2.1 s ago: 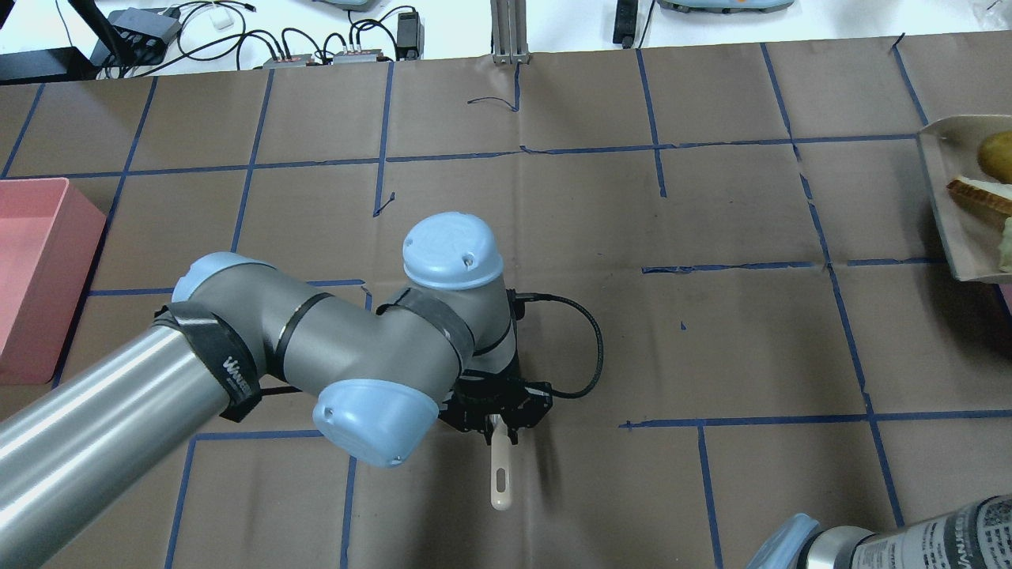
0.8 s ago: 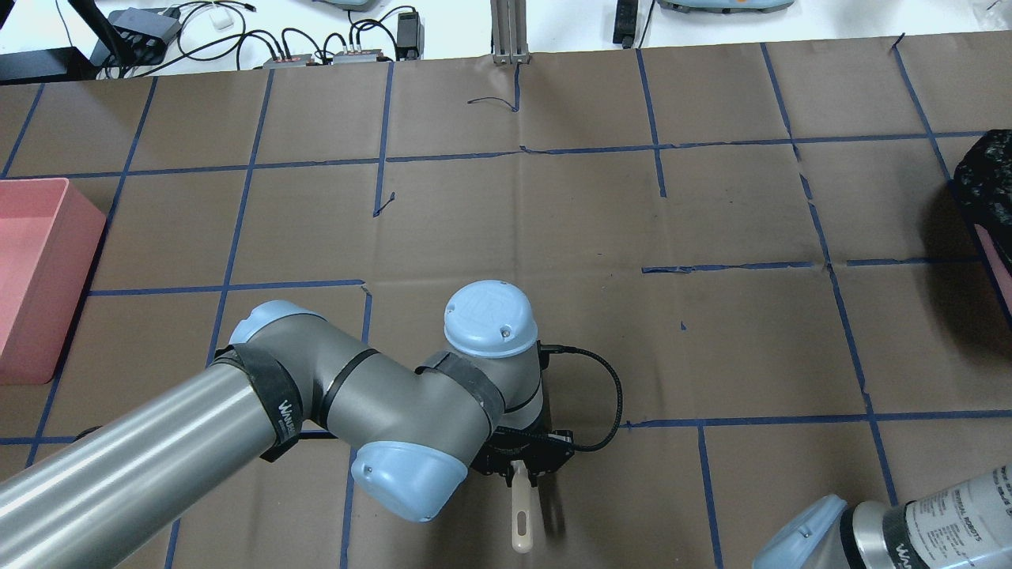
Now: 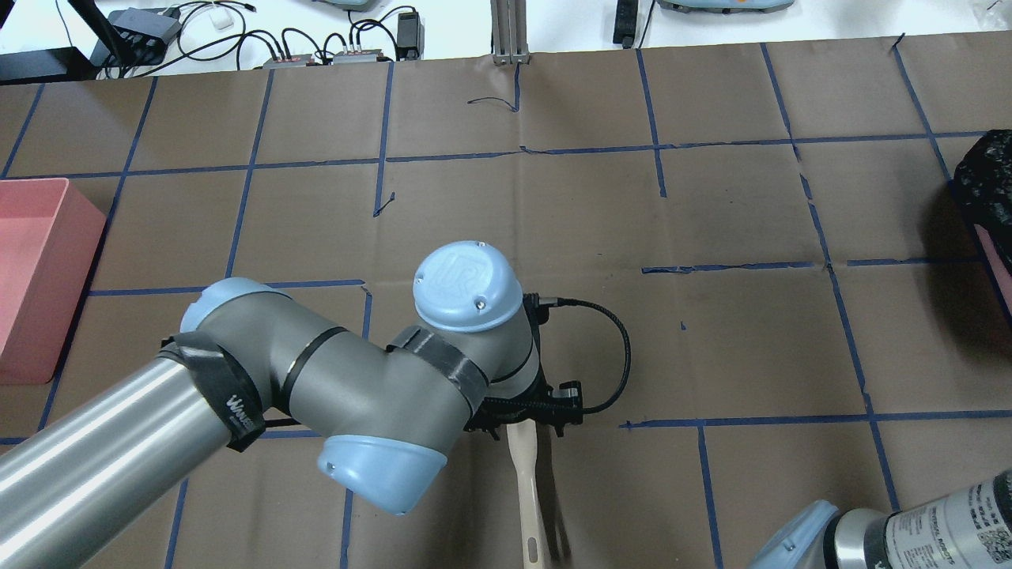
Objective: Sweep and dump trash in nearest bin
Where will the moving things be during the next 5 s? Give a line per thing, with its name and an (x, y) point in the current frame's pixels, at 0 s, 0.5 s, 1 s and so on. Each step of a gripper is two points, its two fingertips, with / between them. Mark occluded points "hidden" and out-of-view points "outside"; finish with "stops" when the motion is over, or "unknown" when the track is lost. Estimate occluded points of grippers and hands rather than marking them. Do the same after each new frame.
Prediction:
robot's left gripper: (500, 434)/(551, 431) (438, 279)/(509, 272) (307, 199)/(388, 197) (229, 192)/(317, 185) (226, 200)/(315, 191) (233, 208)/(320, 199) (239, 222)/(325, 212) stops

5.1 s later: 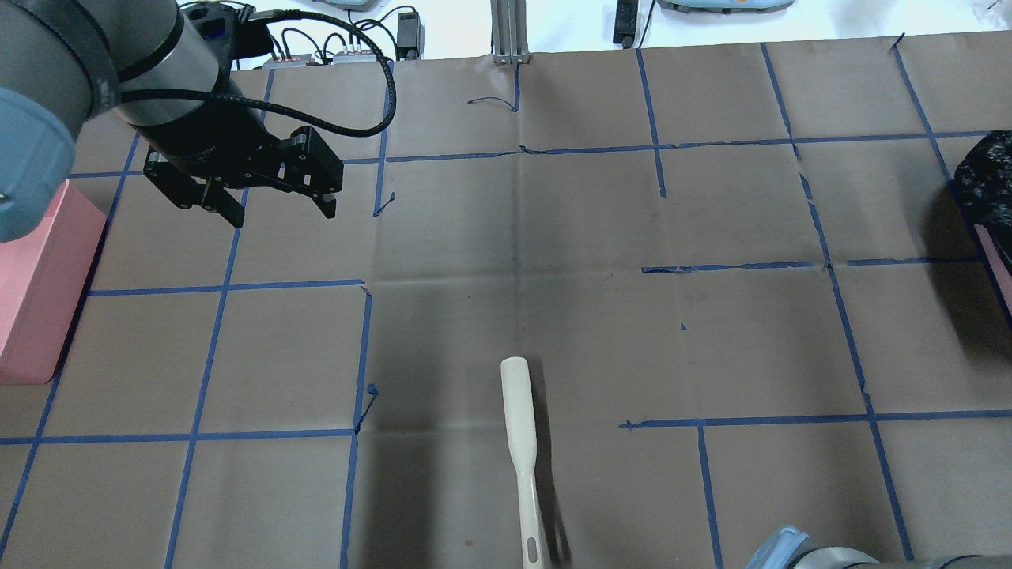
white dustpan: hidden hidden (912, 106) (852, 107) (725, 131) (613, 156) (545, 177) (524, 186) (522, 189) stops
robot's left gripper: (240, 221)/(326, 212) (240, 221)/(325, 213) (239, 223)/(324, 216) (228, 223)/(315, 216) (226, 215)/(313, 209) (222, 207)/(311, 200) stops
robot's right gripper: outside outside outside (921, 160)/(944, 147) (771, 175)/(795, 168) (653, 200)/(676, 194) (569, 220)/(591, 215) (526, 240)/(546, 235) (522, 233)/(542, 229) (524, 240)/(543, 237) (524, 242)/(544, 239)

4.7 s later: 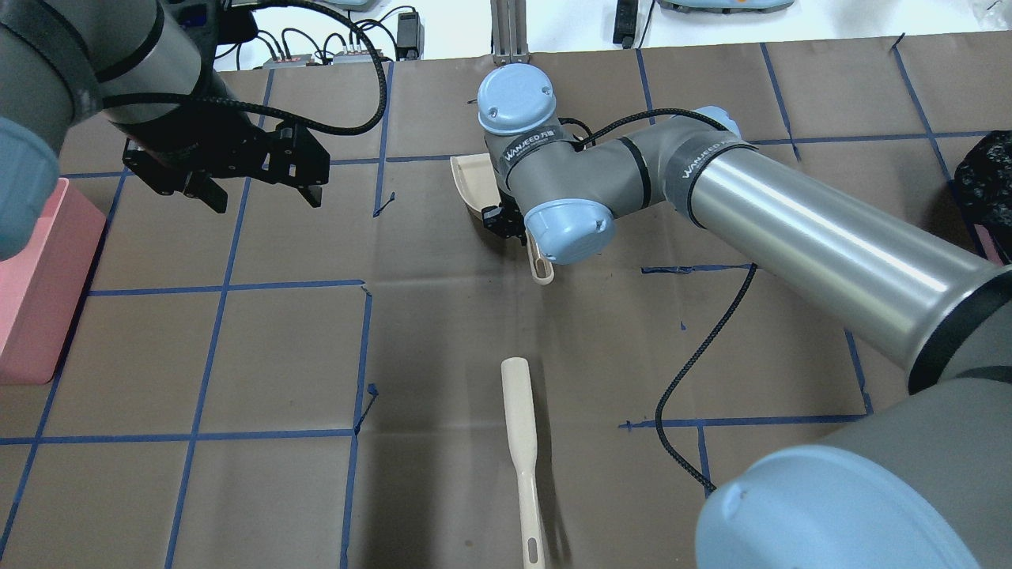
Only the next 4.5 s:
robot's right gripper: (524, 242)/(544, 239) (522, 239)/(546, 234) (514, 216)/(548, 209) (555, 174)/(616, 158) (679, 140)/(749, 120) (749, 152)/(831, 132) (750, 212)/(836, 194) (737, 215)/(820, 198) stops

